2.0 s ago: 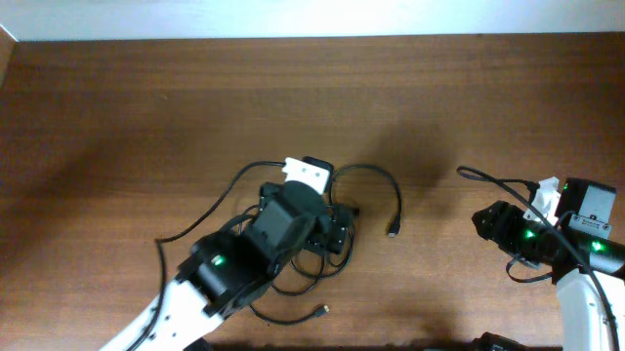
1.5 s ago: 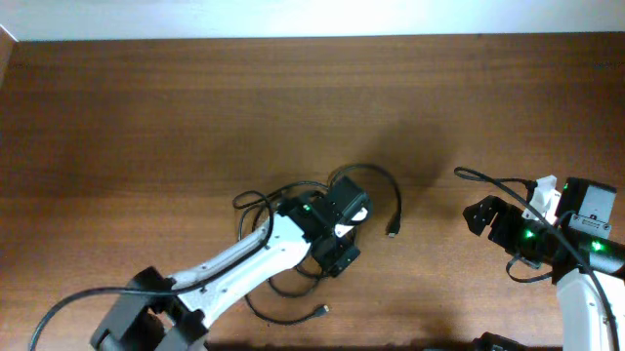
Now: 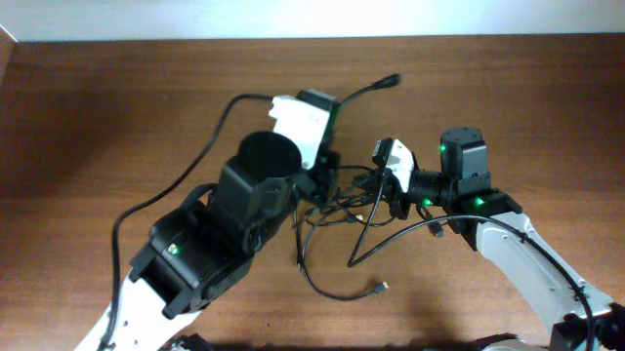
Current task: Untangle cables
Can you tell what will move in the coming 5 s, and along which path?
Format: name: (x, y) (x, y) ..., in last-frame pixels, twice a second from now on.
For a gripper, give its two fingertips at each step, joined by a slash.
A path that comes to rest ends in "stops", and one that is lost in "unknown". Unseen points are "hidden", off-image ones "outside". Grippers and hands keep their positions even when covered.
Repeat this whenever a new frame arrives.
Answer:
short black cable: (347, 200) (359, 224) (360, 233) (359, 231) (346, 218) (340, 195) (345, 194) (358, 198) (356, 198) (322, 193) (296, 184)
thin black cable: (332, 239) (340, 247) (342, 256) (342, 255) (333, 255) (322, 232) (326, 223) (350, 230) (353, 228) (320, 221) (296, 228)
long thick black cable: (356, 166) (359, 223) (355, 234) (352, 233) (335, 223) (325, 188) (329, 180) (325, 187) (310, 187) (280, 182) (279, 166)
robot's left gripper: (334, 133)/(334, 133) (242, 137)/(302, 139) (315, 178)/(343, 230) (340, 199)/(347, 214) (310, 201)/(310, 201) (314, 145)/(314, 145) (318, 152)/(318, 152) (281, 135)/(281, 135) (204, 168)/(204, 168) (175, 170)/(175, 170) (299, 120)/(299, 120)
robot's right gripper: (354, 180)/(355, 180) (353, 218)/(353, 218) (355, 219)/(355, 219) (357, 224)/(357, 223) (354, 221)/(355, 204) (346, 224)/(346, 224) (341, 202)/(360, 170) (356, 197)/(356, 197) (378, 206)/(378, 205) (421, 186)/(440, 188) (364, 228)/(388, 200)

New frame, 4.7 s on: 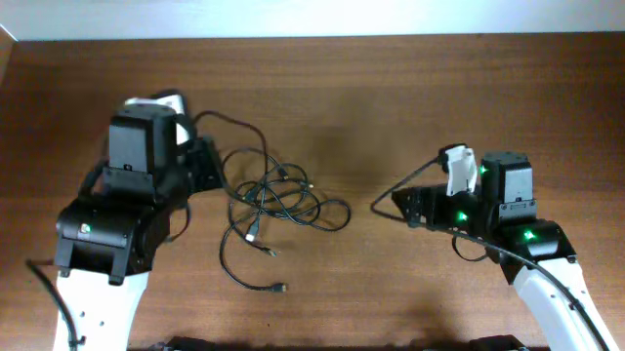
short black cable: (273, 190) (312, 180) (327, 179) (327, 186) (333, 188) (341, 189) (350, 175) (332, 136) (369, 118) (410, 120) (429, 136)
thin black cable: (275, 224) (310, 231) (323, 235) (321, 236) (320, 237) (320, 237) (338, 202) (322, 228) (317, 237) (317, 237) (326, 237)
long thick black cable: (254, 180) (296, 156) (303, 156) (288, 172) (274, 184) (265, 182) (314, 173) (323, 194) (322, 202) (325, 202) (335, 200)
robot's left gripper: (188, 158)/(188, 158) (306, 111)/(306, 111) (265, 86)/(265, 86) (181, 169)/(235, 155) (223, 174)/(272, 179) (305, 211)/(347, 222) (330, 191)/(330, 191) (327, 123)/(327, 123) (381, 104)/(381, 104) (368, 98)/(378, 102) (242, 131)/(306, 151)
robot's right gripper: (401, 191)/(436, 191) (351, 235)/(372, 212) (330, 236)/(350, 212) (331, 238)/(352, 218) (333, 235)/(364, 223) (400, 201)/(424, 213) (397, 214)/(420, 222) (391, 188)/(408, 183) (376, 195)/(376, 159) (347, 187)/(347, 187) (407, 114)/(408, 114)

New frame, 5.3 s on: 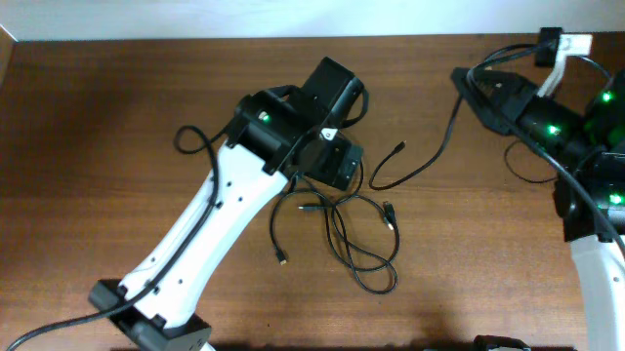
short black cable: (435, 141) (571, 102) (613, 136) (587, 160) (587, 154) (591, 149) (591, 149) (589, 148) (580, 143) (574, 140) (574, 140)
thin black cable: (339, 237) (339, 237) (339, 237) (339, 237) (339, 237) (339, 237) (339, 237) (339, 237) (339, 237) (339, 237) (356, 229)
long thick black cable: (342, 200) (342, 200) (342, 200) (342, 200) (342, 200) (339, 197) (330, 185) (330, 185) (330, 185) (330, 185) (337, 185)
robot's left gripper: (290, 146)/(344, 168) (296, 150)/(349, 171) (296, 150)/(349, 171) (296, 150)/(349, 171) (296, 150)/(349, 171) (296, 150)/(349, 171) (213, 129)/(261, 138) stops
robot's right gripper: (456, 75)/(456, 75) (600, 45)/(600, 45) outside (585, 123)/(620, 136) (462, 83)/(510, 85) (404, 96)/(450, 89) (401, 100)/(447, 93) (343, 211)/(382, 200) (357, 269)/(386, 256) (332, 250)/(354, 234) (366, 237)/(366, 237)

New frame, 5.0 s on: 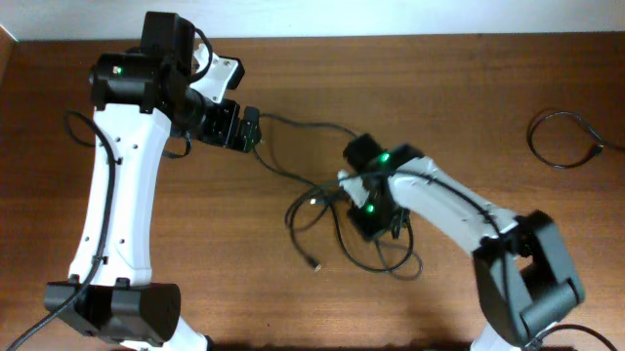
thin black cable: (356, 229) (386, 132) (534, 119) (600, 170) (598, 190) (597, 210) (596, 222) stops
long thick black cable: (337, 185) (344, 180) (347, 175) (347, 175) (347, 175) (347, 175) (347, 175) (347, 175) (353, 166) (369, 142) (384, 119)
robot's right gripper: (366, 237)/(366, 237) (377, 120)/(377, 120) (554, 103)/(554, 103) outside outside outside outside (402, 152)/(443, 145) (330, 260)/(361, 240) (360, 251)/(389, 227) (398, 206)/(398, 206)

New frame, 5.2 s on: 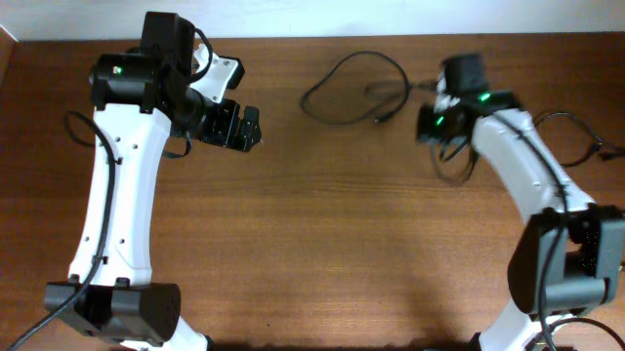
long thick black cable: (391, 109) (423, 97) (455, 86) (481, 76) stops
robot's left gripper: (213, 128)/(262, 137) (213, 128)/(262, 137) (213, 128)/(262, 137) (213, 128)/(262, 137) (213, 128)/(262, 137) (213, 128)/(262, 137) (213, 128)/(262, 137) (213, 128)/(262, 137) (222, 134)/(269, 144) (218, 145)/(269, 164) (202, 170)/(259, 191)
robot's right gripper: (424, 139)/(425, 139) (582, 27)/(582, 27) (497, 75)/(541, 77) (479, 90)/(528, 92) (396, 178)/(437, 175) (365, 199)/(405, 190) stops

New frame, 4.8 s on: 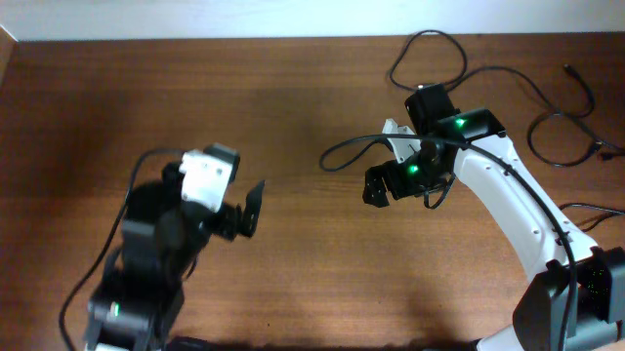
robot's left gripper: (210, 157)/(264, 178) (202, 185)/(259, 206) (180, 201)/(236, 211) (176, 211)/(229, 216) stops
robot's right gripper: (365, 199)/(405, 189) (365, 199)/(405, 189) (365, 199)/(405, 189) (365, 199)/(405, 189) (365, 199)/(405, 189) (365, 199)/(405, 189) (368, 175)/(409, 161) (382, 181)/(425, 162) (400, 215)/(446, 195) (425, 221)/(475, 207) (437, 216)/(488, 207)

